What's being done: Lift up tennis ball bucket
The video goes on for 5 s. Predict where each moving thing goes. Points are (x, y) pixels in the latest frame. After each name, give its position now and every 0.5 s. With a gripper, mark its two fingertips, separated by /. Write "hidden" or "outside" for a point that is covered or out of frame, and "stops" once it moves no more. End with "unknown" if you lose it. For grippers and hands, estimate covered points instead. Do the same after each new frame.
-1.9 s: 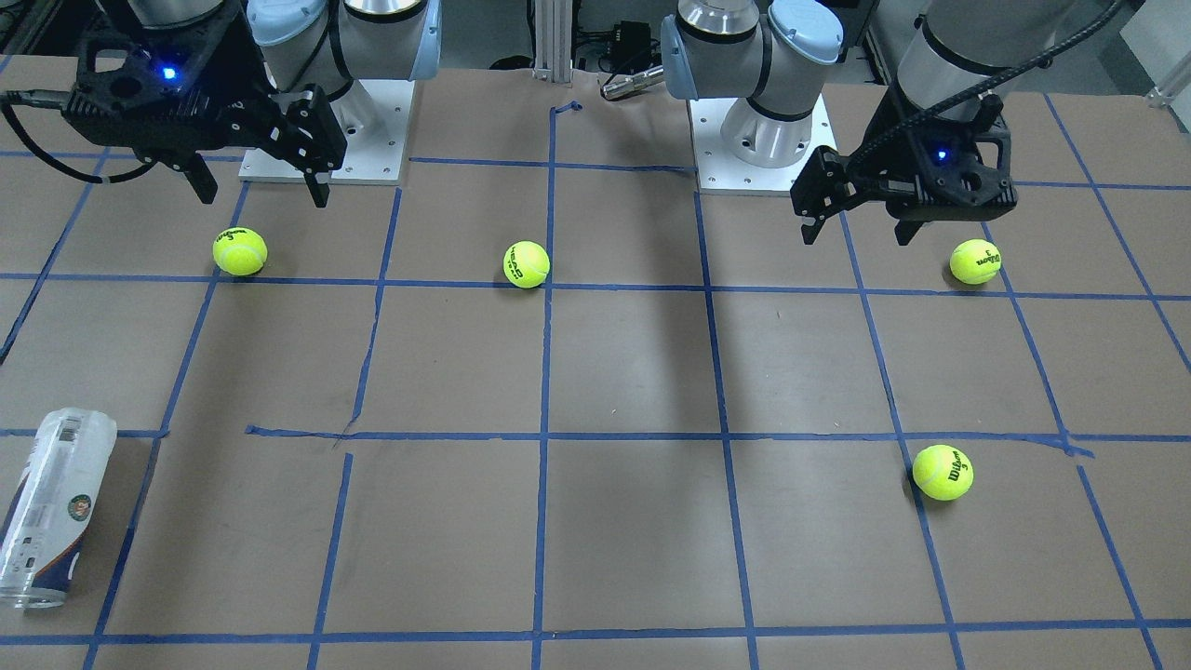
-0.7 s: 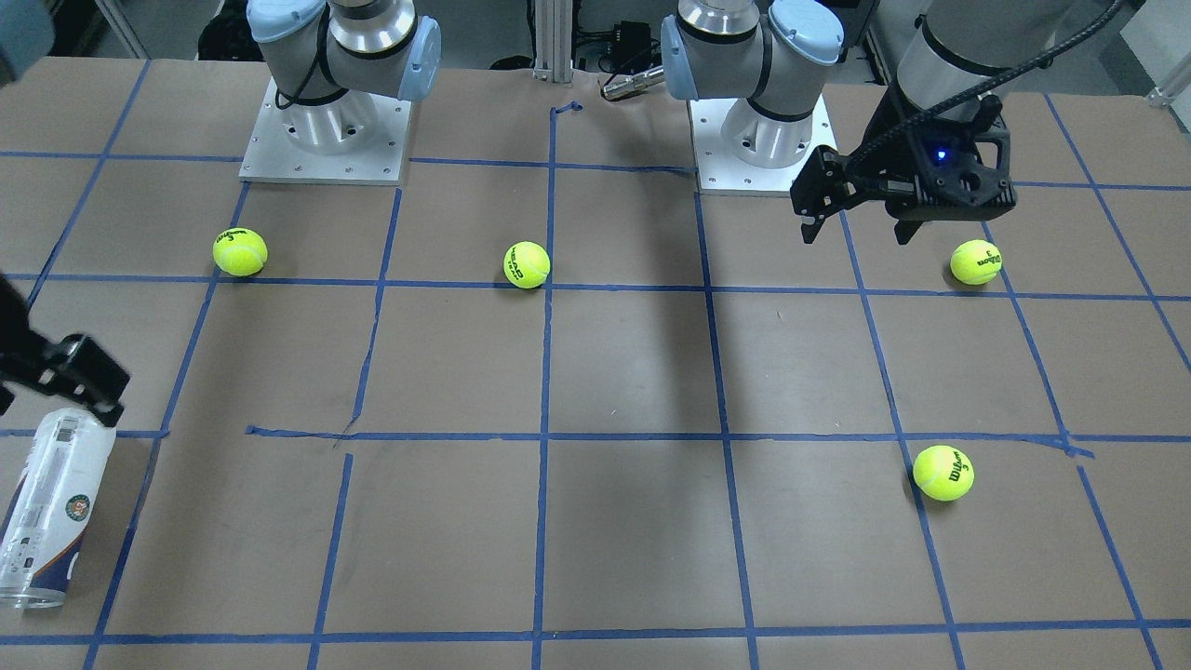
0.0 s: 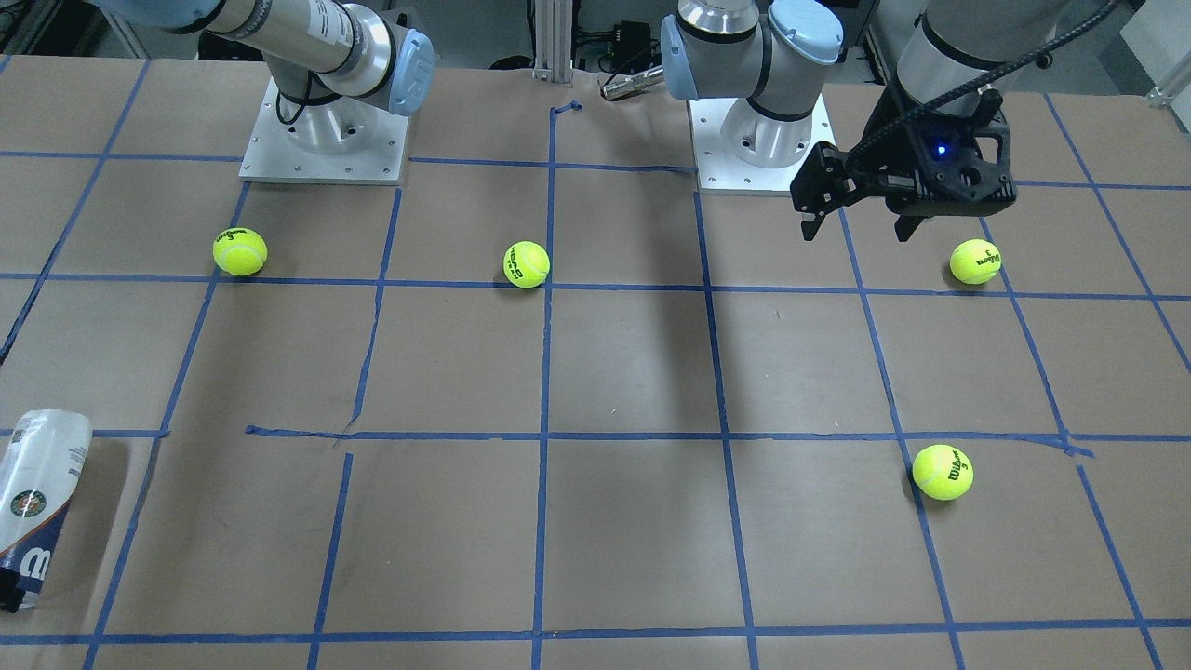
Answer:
clear tennis ball can with white and blue label: (33, 508) (36, 507) (38, 506) (40, 504) (42, 503) (44, 502) (46, 500) (45, 496) (47, 481) (54, 433) (171, 424)
robot's left gripper: (896, 235)/(810, 235) (896, 235)/(810, 235) (896, 235)/(811, 235) (898, 235)/(812, 235) (909, 231)/(823, 232) (911, 231)/(824, 232) (911, 231)/(824, 232) (923, 228)/(836, 232) (919, 229)/(831, 233) stops
robot's right gripper: (14, 603)/outside (45, 610)/outside (5, 617)/outside (8, 607)/outside (34, 594)/outside (47, 586)/outside (49, 585)/outside (50, 581)/outside (47, 564)/outside (82, 500)/(6, 513) (287, 454)/(214, 492)

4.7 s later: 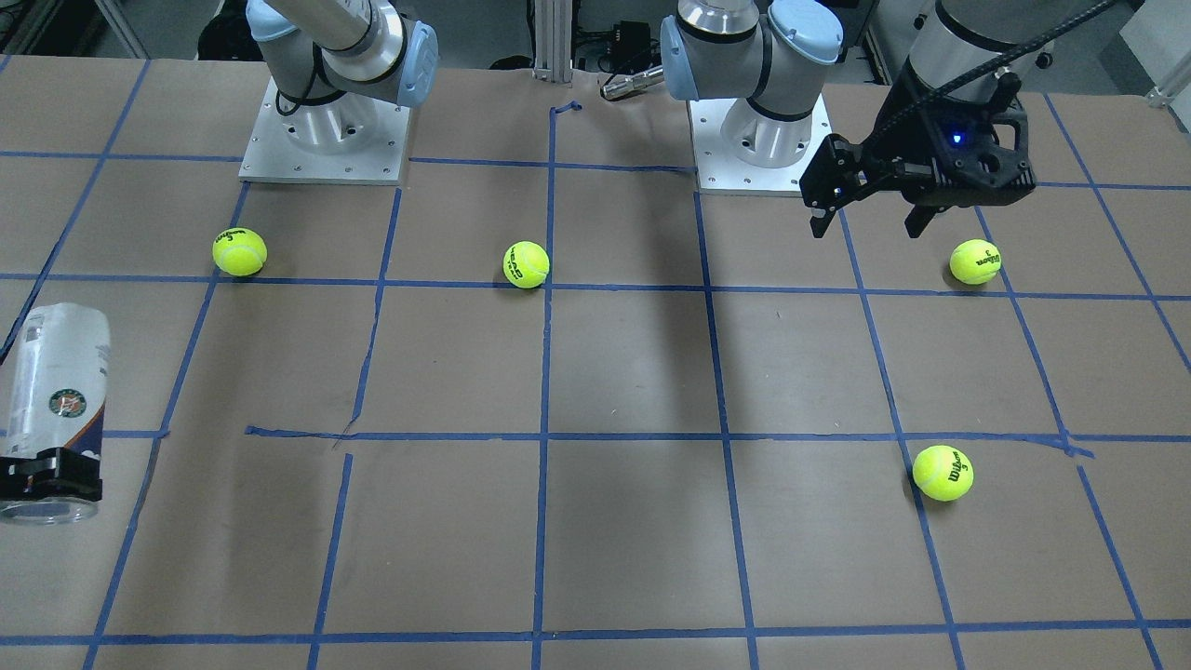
clear tennis ball can with white and blue label: (58, 413) (253, 431) (439, 449) (500, 459) (562, 469) (588, 475) stops
robot's left gripper: (908, 231)/(821, 232) (913, 230)/(826, 231) (926, 228)/(839, 230) (937, 225)/(850, 228) (939, 225)/(851, 228) (938, 225)/(851, 228) (936, 227)/(849, 230) (932, 247)/(846, 249) (868, 334)/(793, 330) (793, 428)/(731, 421) (738, 464)/(686, 457)
robot's right gripper: (159, 473)/(80, 496) (371, 452)/(308, 499) (535, 438)/(510, 495) (623, 422)/(621, 474) (666, 435)/(672, 482) (643, 446)/(648, 502) (604, 464)/(597, 527) (489, 422)/(450, 498) (382, 293)/(311, 362) (340, 234)/(243, 281) (336, 235)/(224, 255)

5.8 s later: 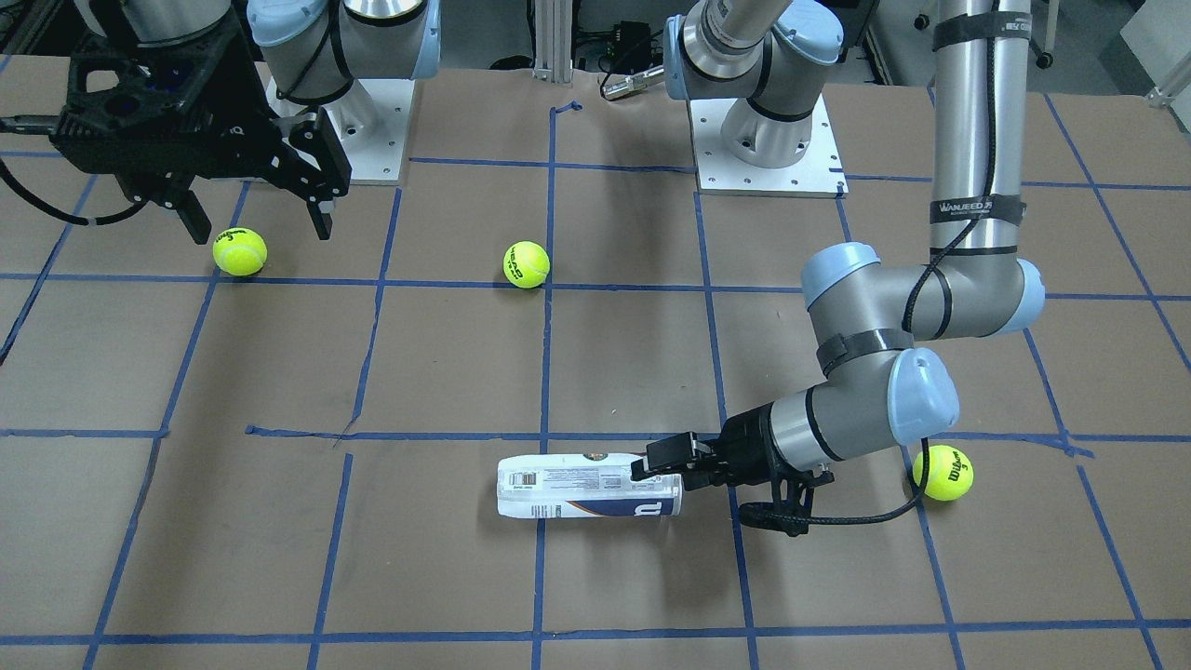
clear tennis ball can with white and blue label: (588, 484) (621, 501) (654, 519) (680, 530) (686, 518) (691, 507) stops
robot's left gripper: (666, 479)/(619, 469) (641, 476)/(613, 475) (645, 506)/(642, 507) (709, 514)/(706, 515) (733, 476)/(729, 475) (689, 489)/(686, 487) (665, 487)/(662, 486) (654, 501)/(651, 500) (672, 502)/(626, 483) (711, 458)/(624, 426) (832, 372)/(729, 355)
robot's right gripper: (307, 223)/(198, 224) (300, 213)/(195, 206) (296, 215)/(192, 208) (284, 218)/(180, 209) (285, 216)/(181, 207) (287, 222)/(184, 213) (290, 225)/(187, 216) stops

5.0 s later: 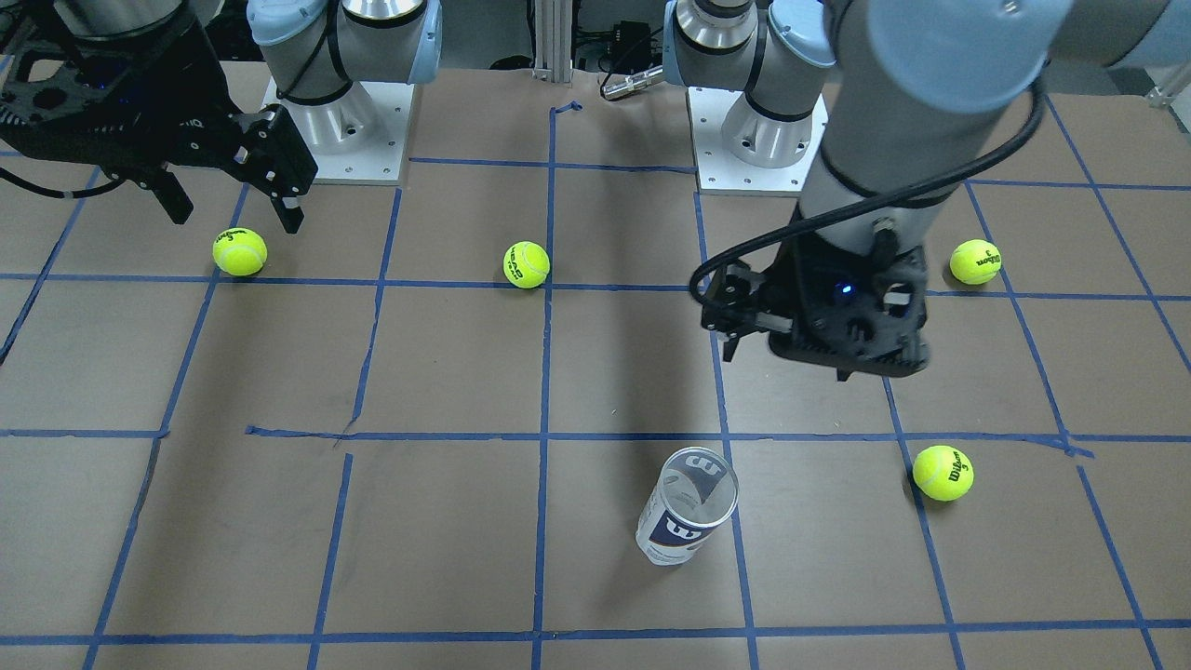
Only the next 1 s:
robot's left gripper: (827, 375)/(725, 357) (926, 305)/(826, 302) (928, 274)/(837, 275)

